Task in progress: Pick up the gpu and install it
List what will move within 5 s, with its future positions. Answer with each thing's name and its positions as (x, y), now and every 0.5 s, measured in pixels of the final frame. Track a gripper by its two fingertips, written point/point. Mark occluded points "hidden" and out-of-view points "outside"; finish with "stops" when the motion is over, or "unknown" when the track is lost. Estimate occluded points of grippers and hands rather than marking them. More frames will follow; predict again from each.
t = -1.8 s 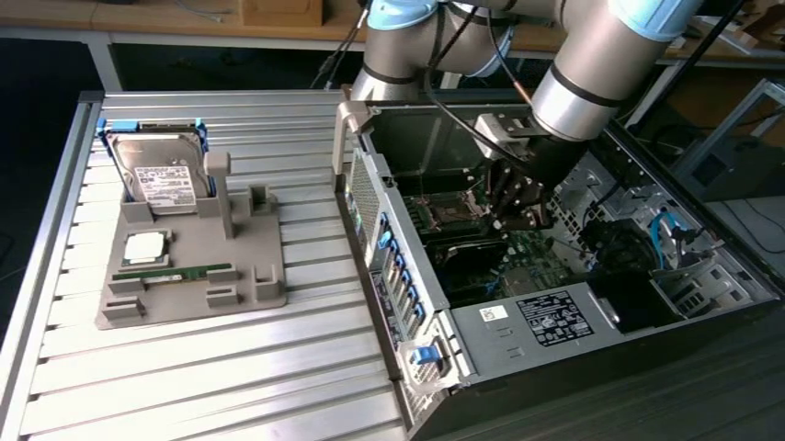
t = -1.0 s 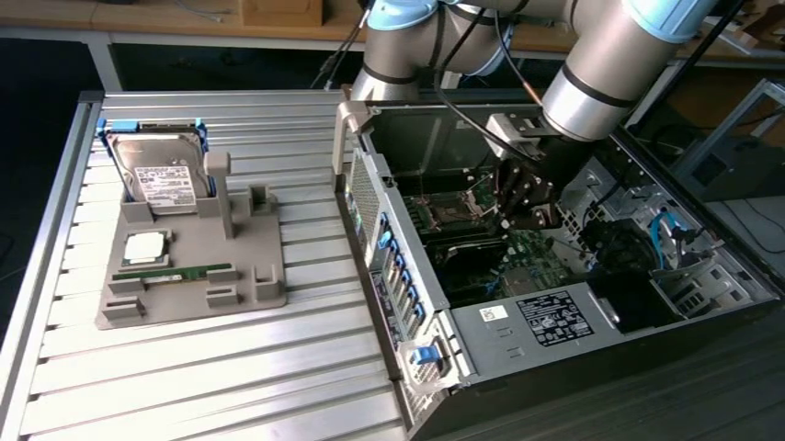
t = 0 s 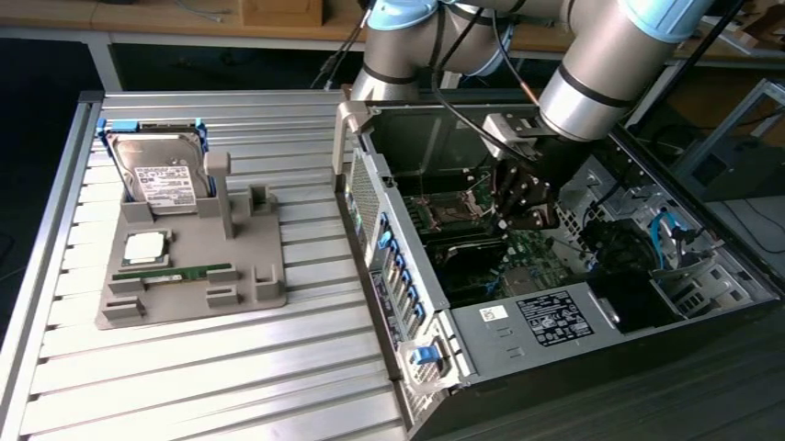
gripper: (501, 232)/(501, 232) (492, 233)/(492, 234) (489, 234)/(489, 234) (484, 234)/(484, 235) (471, 236)/(471, 237) (461, 239)/(461, 239) (454, 241)/(454, 241) (449, 243)/(450, 243) (448, 244)/(448, 244) stops

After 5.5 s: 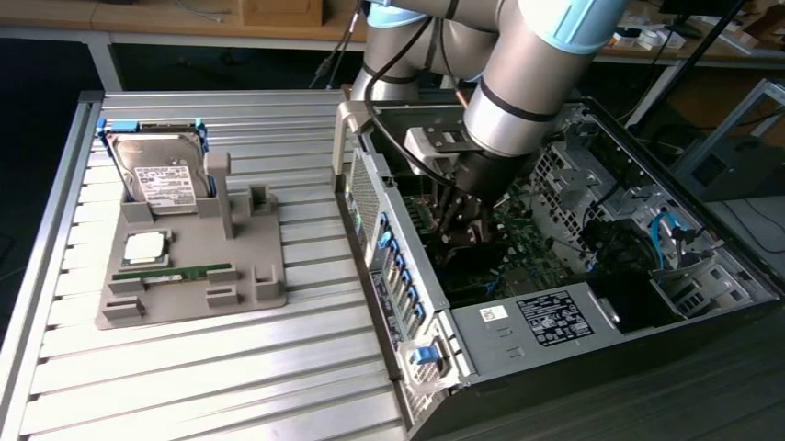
gripper: (442, 249)/(442, 249) (441, 250)/(441, 251) (441, 251)/(441, 252) (440, 253)/(441, 254) (427, 239)/(427, 239) (418, 244)/(418, 244) stops

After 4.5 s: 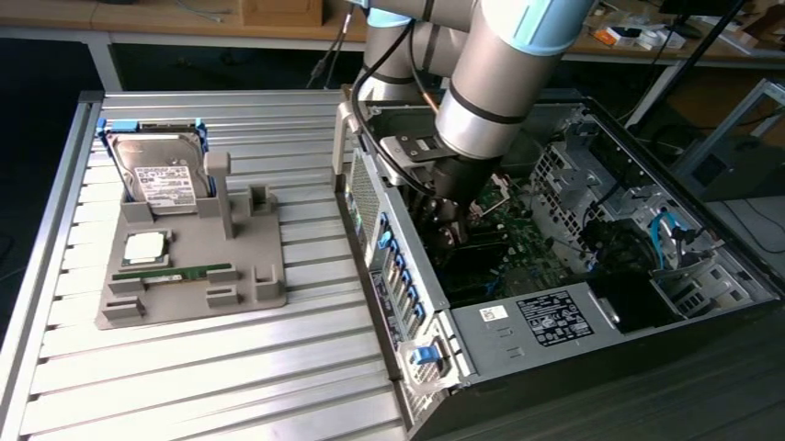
gripper: (421, 250)/(421, 251) (423, 246)/(423, 247) (428, 245)/(428, 246) (437, 245)/(437, 245) (440, 245)/(440, 246) (438, 247)/(438, 248) stops

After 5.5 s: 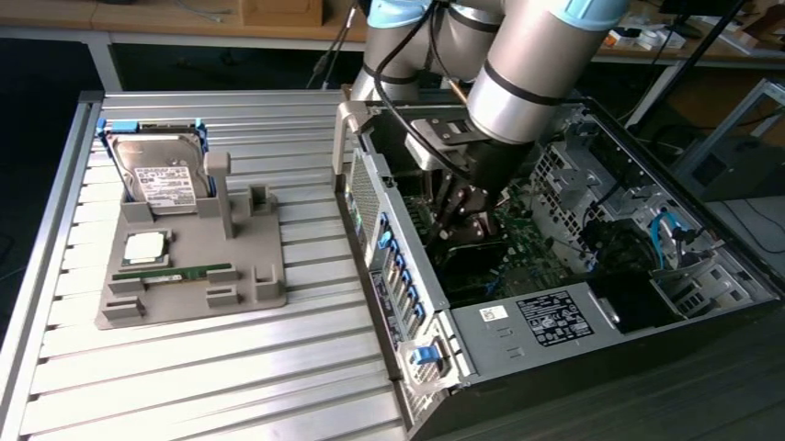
gripper: (441, 242)/(441, 242) (435, 239)/(435, 240) (426, 240)/(426, 240) (422, 240)/(423, 241) (421, 240)/(421, 241) (417, 241)/(417, 241) (416, 241)/(417, 242) (416, 242)/(416, 243) (418, 242)/(418, 242) (424, 241)/(424, 242) (428, 243)/(429, 244)

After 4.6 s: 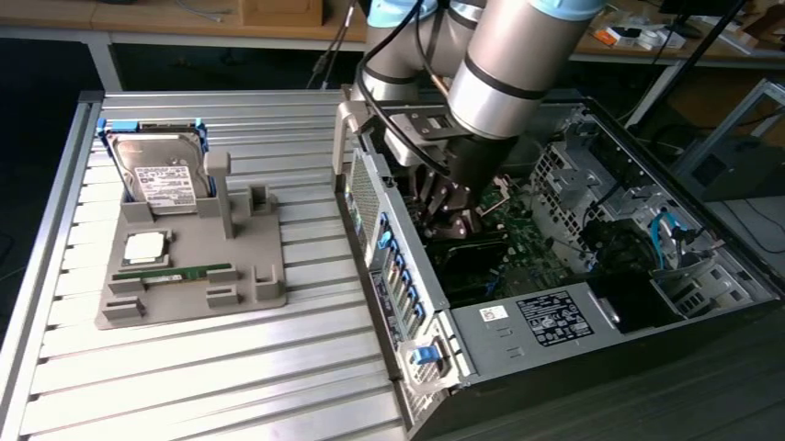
gripper: (425, 242)/(426, 242) (429, 244)/(430, 245) (433, 248)/(433, 248) (430, 249)/(430, 249) (429, 250)/(430, 251) (429, 251)/(429, 251) (431, 246)/(431, 247) (439, 245)/(440, 245) (455, 243)/(456, 243) (475, 240)/(475, 241) (487, 238)/(488, 238)

